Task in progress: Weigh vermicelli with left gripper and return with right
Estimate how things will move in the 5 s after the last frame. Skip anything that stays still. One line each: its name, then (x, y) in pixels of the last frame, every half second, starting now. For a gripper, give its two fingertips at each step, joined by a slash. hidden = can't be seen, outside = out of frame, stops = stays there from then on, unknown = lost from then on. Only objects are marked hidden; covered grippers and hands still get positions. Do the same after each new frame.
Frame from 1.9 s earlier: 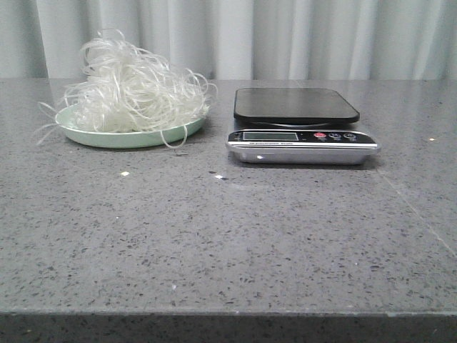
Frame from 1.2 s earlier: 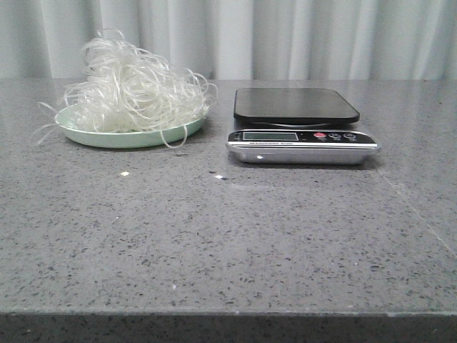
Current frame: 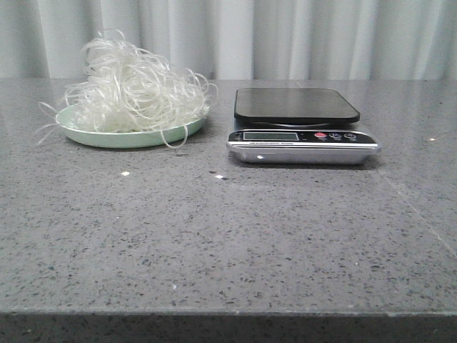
white vermicelli bundle: (134, 94) (134, 94) (134, 94) (134, 95) (135, 96) (137, 96) (149, 38) (202, 1) (269, 26) (300, 69) (298, 74)
left gripper: outside outside (14, 0)/(63, 16) (50, 43)/(102, 50) (94, 90)/(141, 88) (116, 98)/(137, 98) outside outside outside (275, 47)/(296, 46) (253, 46)/(303, 48)

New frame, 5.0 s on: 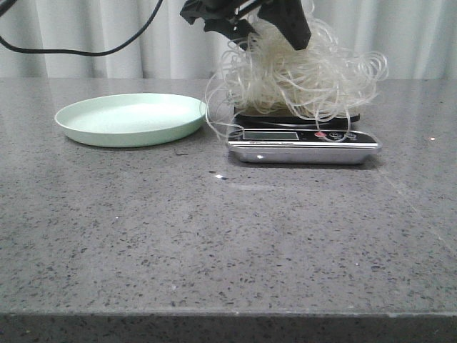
right gripper: outside outside outside outside outside outside outside outside (278, 21)/(310, 18) (275, 70)/(310, 66) (277, 67)/(301, 66)

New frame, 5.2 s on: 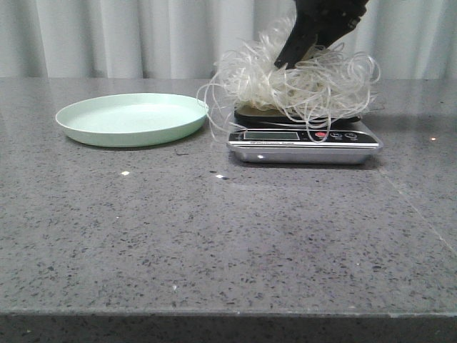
white vermicelli bundle: (297, 78) (275, 21) (188, 16) (140, 71) (138, 85) (137, 88) stops
right gripper: (278, 66)/(297, 66) outside outside (124, 34)/(147, 33) (125, 58)/(150, 56) outside outside outside outside outside outside

